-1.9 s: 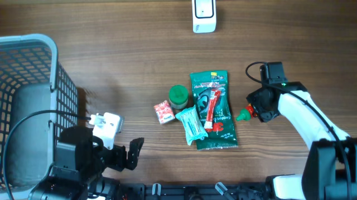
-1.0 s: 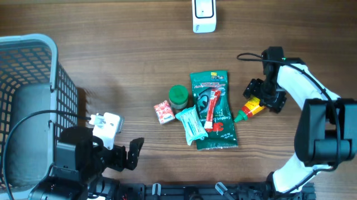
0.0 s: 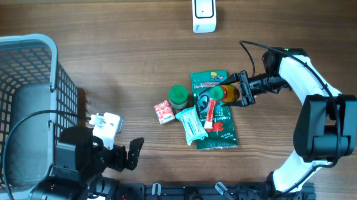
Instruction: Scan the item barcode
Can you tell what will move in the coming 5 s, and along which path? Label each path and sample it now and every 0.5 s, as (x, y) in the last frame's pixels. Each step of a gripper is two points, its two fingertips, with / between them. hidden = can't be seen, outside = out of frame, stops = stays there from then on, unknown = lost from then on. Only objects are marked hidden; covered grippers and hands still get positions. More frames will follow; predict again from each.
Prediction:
red and yellow sauce bottle with green cap: (226, 93) (223, 87) (222, 60) (214, 28) (231, 11) (320, 34) (336, 72) (353, 111) stops
robot's right gripper: (217, 88)/(221, 104) (218, 90)/(218, 100) (216, 57)/(218, 72) (217, 13)/(220, 25) outside/(215, 7) outside outside (292, 45)/(306, 69) (219, 100)/(244, 106) (205, 115)/(220, 118) (203, 117)/(214, 120)

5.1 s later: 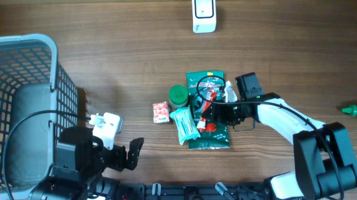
long red sachet: (206, 111) (209, 119) (212, 128) (215, 137) (214, 79) (224, 21) (219, 4) (250, 23) (308, 58) (355, 86) (355, 86)
robot's right gripper: (203, 116)/(212, 119) (196, 117)/(204, 119) (205, 122)/(206, 122) (212, 149)/(212, 148) (205, 102)/(205, 102) (234, 30)/(234, 29) (224, 1)/(224, 1) outside outside (295, 21)/(307, 39) (172, 78)/(193, 97)

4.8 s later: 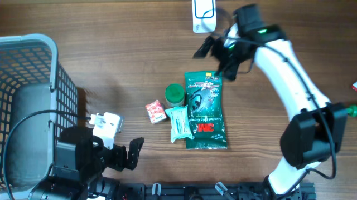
small jar with green lid: (175, 95) (172, 94) (167, 102) (165, 109) (166, 112) hidden hidden hidden (252, 71) stops
light teal wipes packet: (180, 123) (180, 123) (178, 129) (177, 132) stops
small red and white packet: (156, 112) (156, 112) (148, 113) (142, 115) stops
robot's right gripper: (193, 60)/(213, 77) (166, 83)/(185, 101) (166, 86)/(188, 99) (155, 106)/(177, 94) (154, 114)/(172, 102) (211, 79)/(228, 67) (253, 76)/(274, 68) (241, 84)/(259, 70) (219, 73)/(245, 69) (255, 39)/(279, 53) (255, 40)/(277, 58)

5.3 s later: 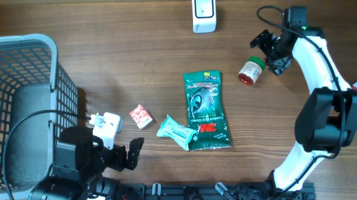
small jar with green lid: (252, 71) (251, 72) (250, 75) (247, 79) (246, 78) (244, 77) (244, 76) (245, 76) (247, 75) (244, 79) (236, 89)
robot's right gripper: (252, 48)/(268, 67) (248, 59)/(263, 69) (255, 64)/(267, 86) (255, 67)/(261, 90) (255, 55)/(268, 77) (253, 67)/(252, 92) (249, 64)/(258, 76) (261, 50)/(277, 59) (237, 65)/(259, 76) (237, 66)/(261, 75) (236, 79)/(251, 85)

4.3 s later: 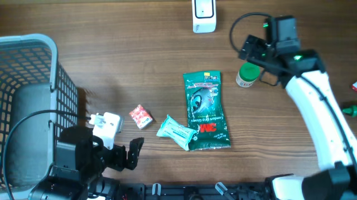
small jar with green lid: (248, 75) (239, 85) (231, 96) (220, 107) (203, 119) hidden (204, 6) hidden (341, 77) (344, 77) (345, 77)
robot's right gripper: (245, 48)/(273, 59) (234, 74)/(254, 82) (224, 86)/(238, 95) (202, 110)/(219, 115) (193, 119)/(211, 121) (196, 36)/(216, 34) (197, 0)/outside outside (338, 66)/(353, 77) outside (189, 101)/(208, 91)

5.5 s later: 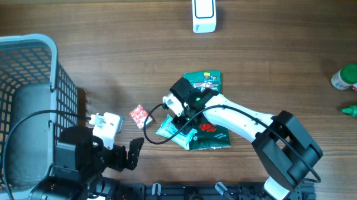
light teal wipes packet: (177, 132) (178, 138) (177, 141) (192, 128) (199, 109) (209, 99) (223, 94) (217, 63) (195, 16) (252, 37) (314, 86)
robot's right gripper: (178, 126)/(179, 125) (175, 123)/(187, 115) (177, 139)/(177, 139) (206, 127)/(206, 127) (198, 114)/(198, 115) (218, 98)/(218, 98) (230, 98)/(231, 99) (225, 60)/(225, 61) (200, 15)/(200, 16) (267, 37)/(267, 38) (340, 92)/(339, 94)

